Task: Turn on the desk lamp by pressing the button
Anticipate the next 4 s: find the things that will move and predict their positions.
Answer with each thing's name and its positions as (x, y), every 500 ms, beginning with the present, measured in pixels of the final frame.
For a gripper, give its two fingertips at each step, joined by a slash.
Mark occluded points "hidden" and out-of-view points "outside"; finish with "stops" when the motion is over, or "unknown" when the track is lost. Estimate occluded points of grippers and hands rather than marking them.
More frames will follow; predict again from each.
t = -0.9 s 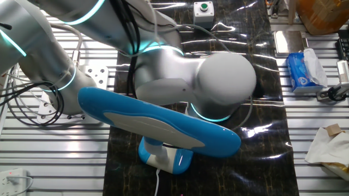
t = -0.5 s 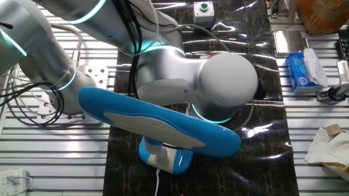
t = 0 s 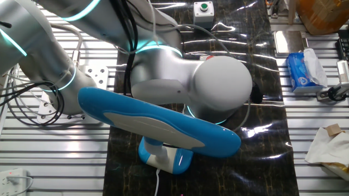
blue and white desk lamp: (160, 129) (160, 129) (160, 129) (160, 129) (158, 137) (160, 133) stops
gripper: (176, 126)/(204, 134) (175, 127)/(203, 134) (175, 127)/(203, 134) (175, 131)/(203, 138) (175, 130)/(202, 140) (173, 126)/(201, 135) (174, 127)/(203, 134) (185, 125)/(214, 132) (194, 124)/(220, 131)

